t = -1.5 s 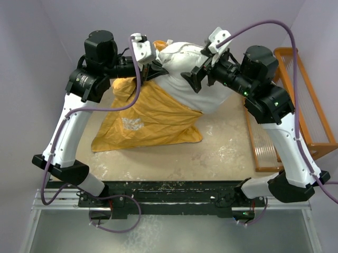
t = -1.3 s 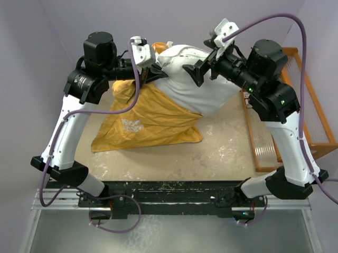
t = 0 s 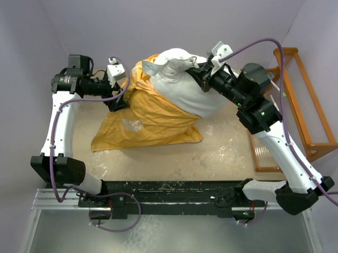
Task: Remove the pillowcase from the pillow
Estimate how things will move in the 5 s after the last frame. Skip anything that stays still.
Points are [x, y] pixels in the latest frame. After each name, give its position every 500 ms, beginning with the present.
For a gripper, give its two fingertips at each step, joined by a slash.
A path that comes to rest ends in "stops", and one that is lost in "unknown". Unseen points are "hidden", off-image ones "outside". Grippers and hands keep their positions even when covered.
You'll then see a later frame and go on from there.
white pillow: [175, 92] [182, 89] [189, 85] [192, 85] [192, 87] [197, 80] [201, 67] [204, 65] [216, 74] [227, 89] [218, 98]
yellow and blue pillowcase: [145, 115] [153, 111] [161, 107] [163, 106] [160, 110] [157, 103] [146, 87] [149, 97] [175, 111] [189, 113] [167, 108]
robot's left gripper: [123, 90]/[130, 105] [123, 95]/[123, 95] [110, 98]/[119, 114] [108, 108]/[115, 124] [108, 113]/[114, 128] [108, 114]/[108, 114] [78, 96]/[78, 96] [72, 104]/[72, 104] [80, 83]/[95, 94] [150, 105]/[151, 124] [168, 142]/[164, 159]
robot's right gripper: [187, 67]/[188, 66] [194, 61]/[195, 60] [217, 40]/[218, 40] [216, 42]/[217, 42] [215, 45]/[215, 44] [229, 38]/[230, 38] [252, 21]/[252, 21] [260, 15]/[260, 15] [256, 19]/[256, 20] [258, 44]/[258, 44] [258, 68]/[259, 69]

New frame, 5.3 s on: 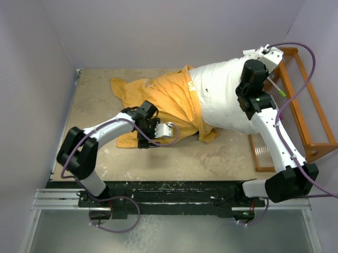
white pillow: [213, 99] [213, 99] [214, 99] [214, 100] [208, 86] [210, 78] [218, 81] [243, 85] [260, 77] [233, 74] [206, 80]
yellow and blue pillowcase: [161, 108] [160, 108] [160, 108] [157, 107] [142, 106] [134, 106] [134, 108] [132, 115] [133, 121] [138, 121] [140, 120]
robot's left gripper: [149, 133]/[148, 148] [129, 134]/[132, 150] [130, 130]/[134, 143] [125, 134]/[125, 134] [90, 129]/[90, 129] [72, 133]/[72, 133] [63, 133]/[63, 133] [59, 137]/[59, 137] [61, 141]/[61, 141] [119, 98]/[119, 98] [91, 80]/[105, 89]
robot's right gripper: [256, 70]/[257, 70] [256, 72]/[257, 72] [255, 71]/[256, 71] [254, 72]/[254, 72] [244, 41]/[244, 41] [258, 25]/[259, 25] [272, 29]/[273, 29] [294, 27]/[294, 28] [297, 8]/[297, 9] [240, 9]/[240, 9] [170, 35]/[170, 36]

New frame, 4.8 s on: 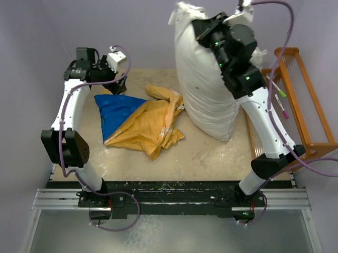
white pillow: [212, 76] [194, 88] [182, 98] [181, 104] stops
yellow and blue pillowcase: [140, 121] [139, 119] [139, 115] [139, 110] stops
robot's left gripper: [114, 77]/[126, 89] [70, 98]/[85, 104] [73, 102]/[87, 108] [76, 105]/[89, 110] [103, 122]/[116, 128] [111, 133]/[123, 141] [109, 129]/[122, 136] [103, 121]/[121, 124] [100, 136]/[118, 138] [99, 133]/[117, 135] [99, 133]/[117, 135]
robot's right gripper: [195, 21]/[196, 21] [128, 80]/[129, 80] [111, 116]/[124, 115] [113, 109]/[131, 102] [186, 109]/[207, 112] [231, 128]/[250, 138] [242, 128]/[259, 143] [242, 110]/[256, 127] [248, 117]/[261, 132] [247, 131]/[263, 145] [239, 139]/[256, 147]

